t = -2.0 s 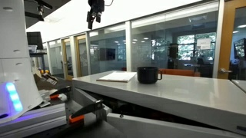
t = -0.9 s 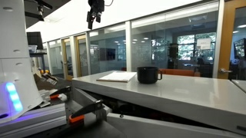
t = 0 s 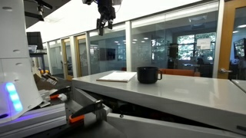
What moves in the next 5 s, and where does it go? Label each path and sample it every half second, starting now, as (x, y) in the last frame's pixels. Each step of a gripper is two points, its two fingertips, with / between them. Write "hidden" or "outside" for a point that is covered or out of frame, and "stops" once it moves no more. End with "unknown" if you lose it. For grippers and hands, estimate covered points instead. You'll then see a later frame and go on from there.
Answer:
gripper: (111, 29)/(102, 35) (127, 39)/(116, 43) (141, 43)/(129, 47) (140, 51)/(129, 54) (143, 58)/(131, 60) (150, 59)/(138, 61) (148, 60)/(137, 62) (144, 64)/(132, 66) (145, 68)/(133, 70) (145, 70)/(132, 72) (143, 71)/(133, 73)

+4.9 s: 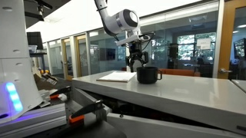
black mug: (148, 75) (149, 76) (150, 76) (152, 68) (150, 60) (137, 53) (124, 52) (114, 60) (108, 65) (107, 65) (107, 70)
gripper: (144, 71)/(133, 72) (141, 72)/(136, 73) (140, 72)/(139, 72) (142, 68)/(141, 68) (142, 58)/(141, 58) (129, 53)/(128, 53) (115, 50)/(114, 50) (106, 58)/(105, 58) (100, 62)/(99, 62) (99, 63)/(99, 63) (99, 68)/(98, 68)

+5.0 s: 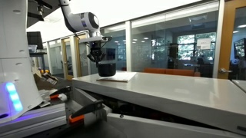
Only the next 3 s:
gripper: (99, 68)/(98, 68) (101, 67)/(100, 68) (105, 67)/(99, 68) (111, 59)/(100, 61) (123, 45)/(112, 49) (143, 47)/(132, 52) (143, 49)/(132, 53)

